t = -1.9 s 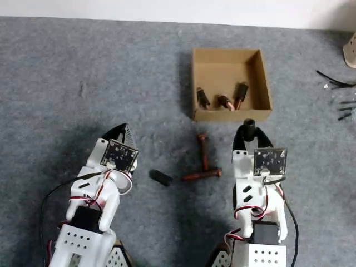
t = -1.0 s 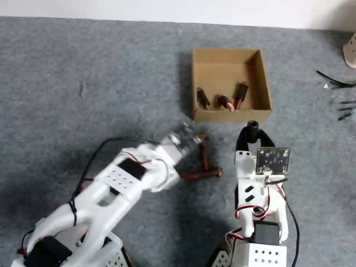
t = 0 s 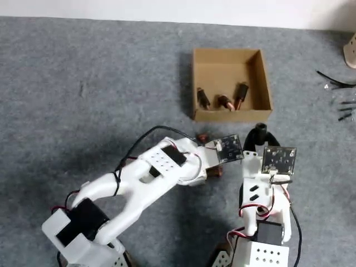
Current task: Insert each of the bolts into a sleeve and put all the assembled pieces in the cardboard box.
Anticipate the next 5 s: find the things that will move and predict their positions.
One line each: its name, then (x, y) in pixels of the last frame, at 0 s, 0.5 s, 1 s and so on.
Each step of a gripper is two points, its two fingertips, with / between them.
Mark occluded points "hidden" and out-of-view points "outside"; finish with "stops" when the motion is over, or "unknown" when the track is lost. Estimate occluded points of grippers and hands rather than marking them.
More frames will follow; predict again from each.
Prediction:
copper bolt: (202, 175) (202, 175) (202, 175) hidden hidden (178, 118) (179, 88) (193, 91) (195, 94) (197, 98) (199, 103)
black sleeve: (260, 133) (273, 135) (299, 142) (299, 142) (297, 141) (272, 133) (226, 123) (208, 124) (208, 125) stops
left gripper: (195, 166)/(199, 180) (197, 167)/(200, 180) (198, 171)/(200, 179) (199, 171)/(200, 179) (191, 157)/(195, 164) (177, 116)/(183, 120) (177, 88)/(184, 93) (190, 93)/(199, 97) (191, 96)/(199, 99) (192, 99)/(200, 102) (194, 103)/(202, 107)
right gripper: (254, 130)/(267, 132) (267, 130)/(280, 133) (293, 136)/(305, 142) (293, 136)/(305, 142) (291, 135)/(304, 142) (266, 129)/(278, 132) (220, 119)/(234, 118) (201, 122)/(215, 120) stops

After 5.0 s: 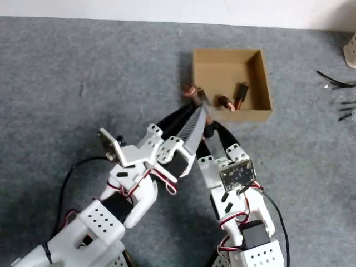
copper bolt: (199, 103) (202, 105) (207, 112) (211, 119) (216, 126) (221, 126) (226, 125) (228, 125) (226, 110) (223, 91) (220, 91)
black sleeve: (208, 127) (209, 127) (211, 127) (214, 127) (216, 126) (221, 126) (226, 126) (228, 126) (226, 110) (223, 90) (220, 90)
left gripper: (194, 103)/(202, 107) (196, 106)/(205, 109) (197, 111)/(210, 116) (197, 115)/(216, 122) (197, 119)/(222, 129) (186, 130)/(206, 149) (127, 106)/(130, 108) (122, 115)/(124, 116) (122, 117)/(124, 118) stops
right gripper: (201, 125)/(215, 121) (202, 125)/(216, 122) (204, 124)/(218, 121) (206, 124)/(221, 120) (209, 123)/(224, 120) (212, 122)/(228, 119) (219, 121)/(234, 119) (220, 121)/(236, 119) (219, 108)/(233, 106) (216, 91)/(229, 90) (213, 90)/(229, 89)

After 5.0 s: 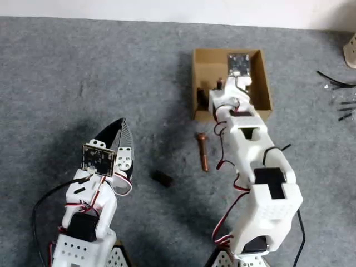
copper bolt: (220, 91) (211, 96) stops
black sleeve: (220, 90) (210, 93) stops
black sleeve: (161, 178) (161, 178) (161, 178) (161, 178) (161, 178) hidden hidden hidden (182, 152) (201, 151) (233, 151)
left gripper: (123, 118)/(125, 119) (123, 118)/(125, 119) (100, 114)/(102, 115) (100, 114)/(102, 115) (100, 114)/(102, 115) (100, 114)/(102, 115) (100, 114)/(102, 115) (100, 114)/(102, 115) (100, 114)/(102, 115) (111, 116)/(114, 118) (130, 119)/(133, 122)
right gripper: (213, 90)/(229, 89) (214, 90)/(233, 89) (172, 154)/(185, 145) (160, 173)/(172, 162) (156, 182)/(166, 169) (156, 183)/(164, 171) (156, 182)/(164, 172) (157, 181)/(164, 172) (170, 166)/(179, 158) (196, 154)/(208, 149) (226, 150)/(239, 149)

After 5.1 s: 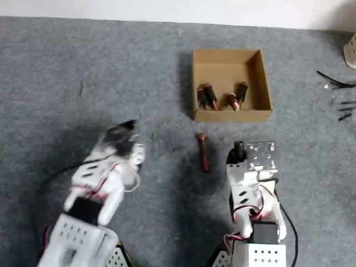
copper bolt: (204, 152) (204, 152) hidden hidden hidden hidden (191, 102) (194, 101) (196, 96) (199, 98) (202, 104)
black sleeve: (239, 151) (249, 149) (249, 149) (249, 149) (249, 147) (237, 139) (217, 130) (208, 131) stops
left gripper: (134, 120)/(137, 122) (176, 131)/(188, 136) (196, 148)/(210, 154) (199, 149)/(208, 151) (194, 143)/(202, 144) (189, 125)/(197, 127) (188, 104)/(195, 108) (191, 101)/(199, 105) (192, 97)/(200, 99) (195, 99)/(204, 101) (198, 104)/(206, 106)
right gripper: (233, 150)/(246, 149) (242, 147)/(255, 149) (242, 147)/(255, 149) (242, 147)/(255, 149) (242, 146)/(256, 147) (231, 137)/(244, 137) (211, 128)/(224, 126) (201, 131)/(215, 127) stops

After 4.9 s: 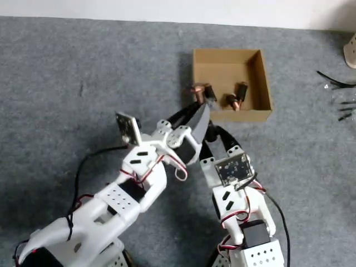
copper bolt: (202, 102) (202, 112) (208, 123) (215, 132) (218, 131) (227, 130) (238, 130) (238, 123) (236, 113) (231, 103) (226, 96)
black sleeve: (210, 131) (210, 132) (212, 133) (215, 133) (218, 132) (227, 131) (238, 131) (238, 124) (236, 116) (231, 105) (226, 96)
left gripper: (198, 102)/(206, 104) (198, 112)/(206, 113) (195, 119)/(216, 128) (189, 124)/(223, 143) (174, 125)/(210, 148) (146, 122)/(161, 129) (128, 129)/(133, 131) (122, 131)/(125, 132) (119, 131)/(121, 132) stops
right gripper: (203, 130)/(216, 126) (203, 130)/(216, 127) (205, 130)/(219, 126) (207, 130)/(222, 126) (210, 129)/(225, 125) (219, 127)/(234, 124) (231, 126)/(246, 125) (231, 120)/(246, 120) (228, 113)/(243, 113) (224, 105)/(238, 105) (219, 98)/(234, 97)

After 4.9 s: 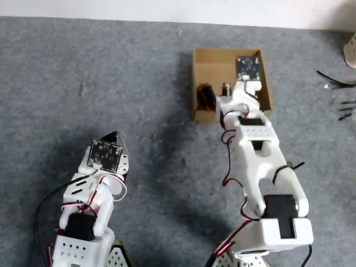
copper bolt: (226, 95) (223, 97) (222, 100) (221, 102) hidden hidden hidden (220, 102) stops
left gripper: (117, 131)/(120, 132) (117, 131)/(120, 132) (117, 131)/(120, 132) (117, 131)/(120, 132) (117, 131)/(120, 132) (117, 131)/(120, 132) (117, 131)/(120, 132) (117, 131)/(120, 132) (115, 142)/(118, 144) (113, 154)/(116, 155) (111, 166)/(114, 167)
right gripper: (220, 98)/(234, 97) (217, 99)/(234, 98) (218, 100)/(241, 99) (217, 102)/(244, 101) (210, 105)/(236, 102) (215, 110)/(236, 108) (221, 115)/(237, 115) (226, 121)/(238, 121) (228, 146)/(239, 146) (230, 171)/(241, 171) (232, 177)/(243, 178)

